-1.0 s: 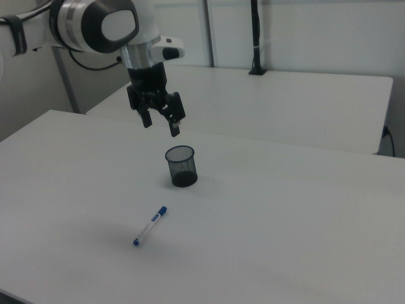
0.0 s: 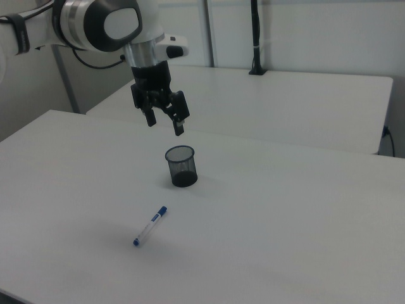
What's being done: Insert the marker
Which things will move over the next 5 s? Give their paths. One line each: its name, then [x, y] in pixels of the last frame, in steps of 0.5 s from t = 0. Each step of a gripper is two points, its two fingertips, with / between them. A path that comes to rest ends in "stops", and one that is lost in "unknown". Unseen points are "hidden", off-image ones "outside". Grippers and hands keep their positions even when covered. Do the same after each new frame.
blue and white marker: [151, 225] [151, 225] [151, 225] [151, 225] [151, 225] [151, 225] [151, 225] [151, 225] [150, 221] [150, 206] [149, 185]
gripper: [180, 134]/[155, 125] [180, 133]/[155, 125] [180, 134]/[155, 125] [180, 134]/[155, 125] [180, 136]/[153, 128] [168, 148]/[140, 142] [167, 186]/[141, 181] [167, 213]/[145, 208] [161, 217]/[153, 215] [160, 214]/[156, 213] [158, 173]/[153, 172]

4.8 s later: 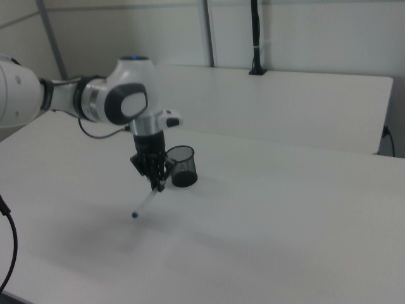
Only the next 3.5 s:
blue and white marker: [149, 197] [149, 164] [177, 136] [182, 133] [185, 141] [188, 157] [186, 158] [184, 159]
gripper: [162, 193]/[157, 192] [161, 156]/[156, 155] [191, 124]/[187, 123] [192, 113]/[189, 112] [194, 132]/[191, 131] [202, 135]/[190, 131] [189, 134]/[168, 127] [157, 134]/[135, 125]

